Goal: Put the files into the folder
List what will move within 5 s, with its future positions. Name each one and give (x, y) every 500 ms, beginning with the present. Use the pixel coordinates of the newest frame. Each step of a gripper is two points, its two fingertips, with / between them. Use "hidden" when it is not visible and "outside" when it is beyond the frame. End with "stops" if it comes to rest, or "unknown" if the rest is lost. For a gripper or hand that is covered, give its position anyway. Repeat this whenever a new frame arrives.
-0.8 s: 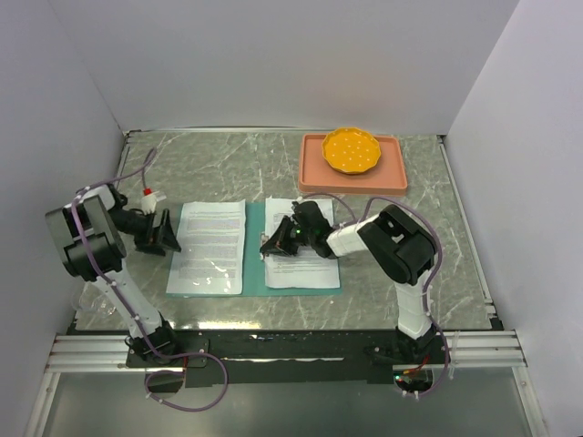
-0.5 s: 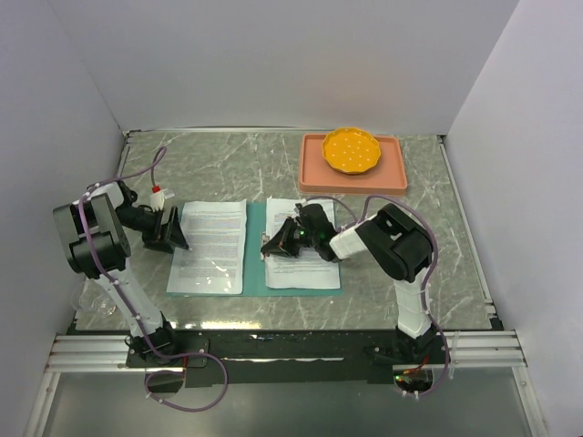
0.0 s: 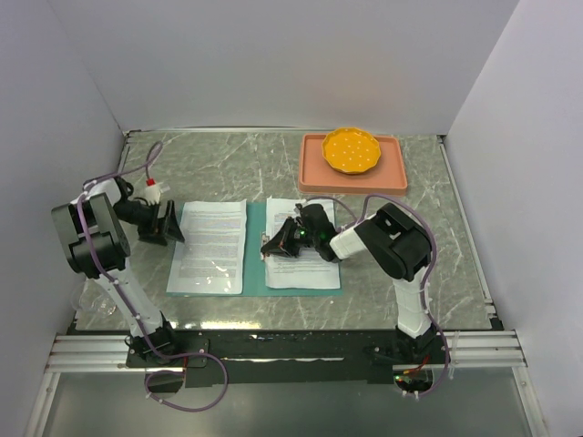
teal folder: (255, 248) (259, 249) (263, 239) stops
printed sheet in glossy sleeve: (210, 248) (213, 247) (217, 237) stops
robot's left gripper: (167, 243)/(184, 240) (161, 237)/(180, 235) (162, 237)/(180, 236) (158, 241)/(177, 240) (158, 241)/(177, 240) (157, 242)/(177, 241) stops
robot's right gripper: (264, 250)/(264, 250) (266, 249)/(266, 250) (239, 228)/(267, 227) (257, 222)/(272, 222) (264, 236)/(279, 235) (268, 238)/(281, 238) (269, 237)/(276, 237) (266, 236)/(280, 236) (265, 234)/(276, 233) (265, 236)/(276, 236) (269, 236)/(276, 237)

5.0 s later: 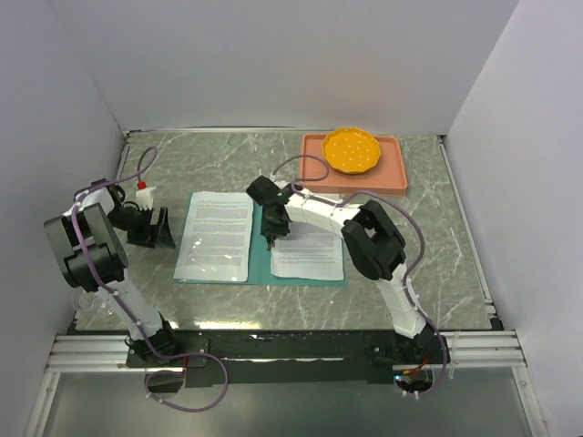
teal folder: (262, 239) (261, 238) (259, 236) (258, 235) (257, 233) (260, 230) (271, 230) (282, 231) (294, 238) (296, 240) (293, 244)
printed sheet in glossy sleeve: (216, 236) (216, 233) (216, 228) (215, 226) (215, 223) (219, 218) (243, 218) (264, 218) hidden hidden hidden
robot's left gripper: (155, 246)/(175, 246) (163, 241)/(182, 240) (169, 237)/(187, 235) (187, 235)/(203, 233) (186, 225)/(204, 224) (200, 211)/(218, 214) (225, 204)/(243, 210) (268, 199)/(282, 208) (300, 209)/(305, 218) (236, 207)/(254, 217) (248, 214)/(264, 220)
robot's right gripper: (269, 236)/(276, 237) (271, 237)/(277, 238) (269, 235)/(275, 237) (268, 234)/(274, 236) (267, 234)/(273, 236) (254, 233)/(271, 236) (265, 239)/(280, 244) (320, 211)/(337, 220) (342, 226)/(364, 240) (329, 217)/(351, 230) (304, 210)/(327, 220)

